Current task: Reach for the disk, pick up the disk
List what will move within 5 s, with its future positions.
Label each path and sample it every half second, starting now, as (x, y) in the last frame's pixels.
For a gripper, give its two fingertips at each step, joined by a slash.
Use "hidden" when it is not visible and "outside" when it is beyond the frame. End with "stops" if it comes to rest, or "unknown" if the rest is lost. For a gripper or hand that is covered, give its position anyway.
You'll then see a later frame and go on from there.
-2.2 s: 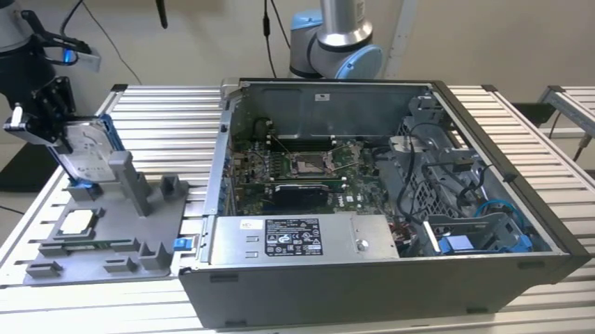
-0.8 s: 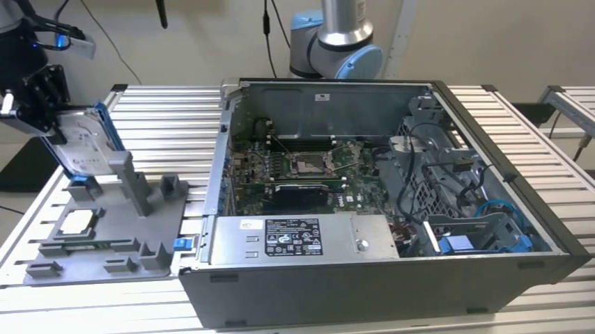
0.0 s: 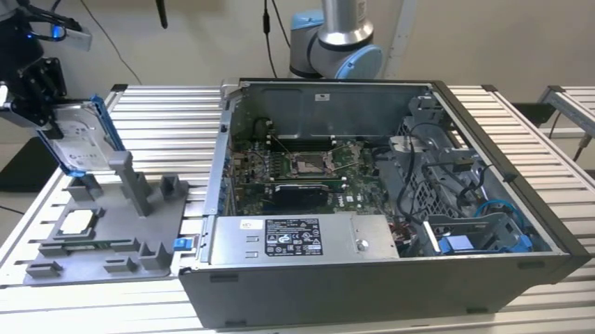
hard disk in blue caddy: (82, 137) (80, 133) (78, 129) (76, 125) (74, 121) (72, 117) (70, 114) (68, 110) (66, 106) (64, 102) (62, 98)
gripper: (63, 133)/(63, 133) (61, 129)/(61, 129) (58, 124)/(58, 124) (55, 120)/(55, 120) (53, 116)/(53, 116) (50, 112)/(50, 112) (48, 108)/(48, 108) (46, 105)/(46, 105) (43, 101)/(43, 101) (41, 97)/(41, 97) (38, 93)/(38, 93)

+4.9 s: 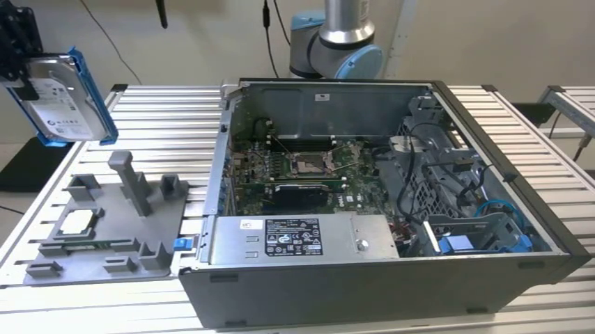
hard disk in blue caddy: (62, 99) (60, 95) (58, 91) (55, 86) (52, 80) (49, 73) (44, 63) (38, 51) (31, 37) (25, 25) (21, 18)
gripper: (39, 94)/(39, 94) (36, 89)/(36, 89) (33, 85)/(33, 85) (31, 80)/(31, 80) (27, 75)/(27, 75) (22, 68)/(22, 68) (16, 58)/(16, 58) (7, 44)/(7, 44) outside outside outside

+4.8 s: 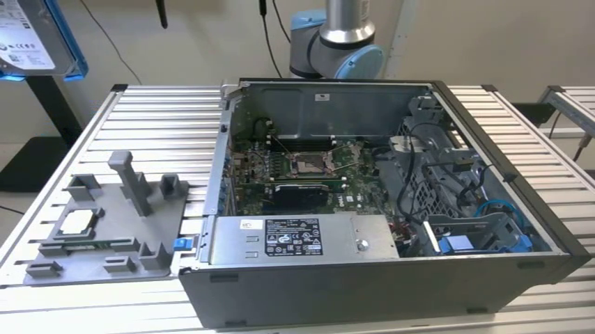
hard disk in blue caddy: (21, 19) (21, 18) (21, 18) (21, 18) (27, 18) (33, 18) (38, 18) (45, 18) (53, 18) (61, 18) (69, 18)
gripper: outside outside outside outside outside outside (3, 6)/(3, 6) (10, 6)/(10, 6) (17, 6)/(17, 6) (26, 6)/(26, 6) (35, 6)/(35, 6)

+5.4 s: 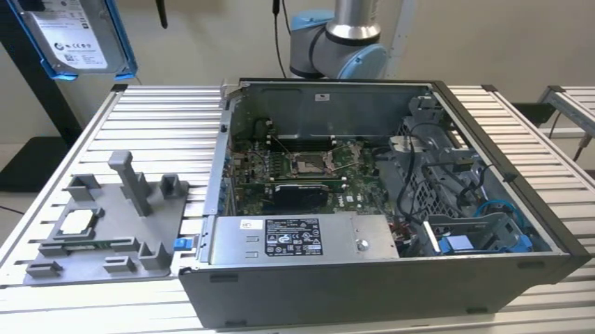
hard disk in blue caddy: (75, 18) (90, 18) (105, 18) (120, 18) (135, 18) (149, 18) (169, 18) (180, 18) (191, 18) (201, 18) (216, 18)
gripper: (44, 6)/(44, 6) (56, 6)/(56, 6) (68, 6)/(68, 6) (93, 7)/(93, 7) (115, 7)/(115, 7) (129, 7)/(129, 7) (144, 7)/(144, 7) (157, 8)/(157, 8) (171, 8)/(171, 8) (184, 8)/(184, 8) (197, 8)/(197, 8)

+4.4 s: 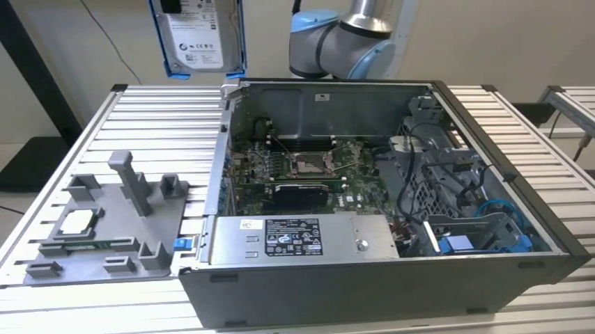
hard disk in blue caddy: (198, 18) (213, 18) (227, 18) (240, 18) (252, 18) (265, 18) (274, 18) (286, 18) (298, 18) (310, 18) (321, 18)
gripper: (181, 8)/(181, 8) (194, 8)/(194, 8) (207, 8)/(207, 8) (220, 9)/(220, 9) (233, 9)/(233, 9) (245, 9)/(245, 9) (257, 9)/(257, 9) (268, 9)/(268, 9) (280, 9)/(280, 9) (292, 10)/(292, 10) (302, 10)/(302, 10)

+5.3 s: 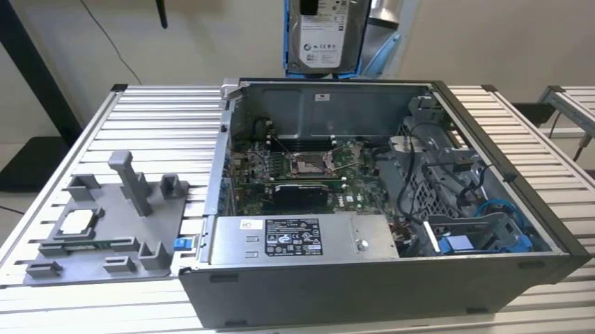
hard disk in blue caddy: (328, 18) (338, 18) (348, 18) (359, 18) (370, 18) (382, 18) (394, 18) (405, 18) (416, 18) (427, 18) (438, 18)
gripper: (308, 10)/(308, 10) (318, 10)/(318, 10) (327, 10)/(327, 10) (338, 10)/(338, 10) (350, 10)/(350, 10) (363, 11)/(363, 11) (375, 11)/(375, 11) (388, 11)/(388, 11) (399, 11)/(399, 11) (410, 11)/(410, 11) (421, 12)/(421, 12)

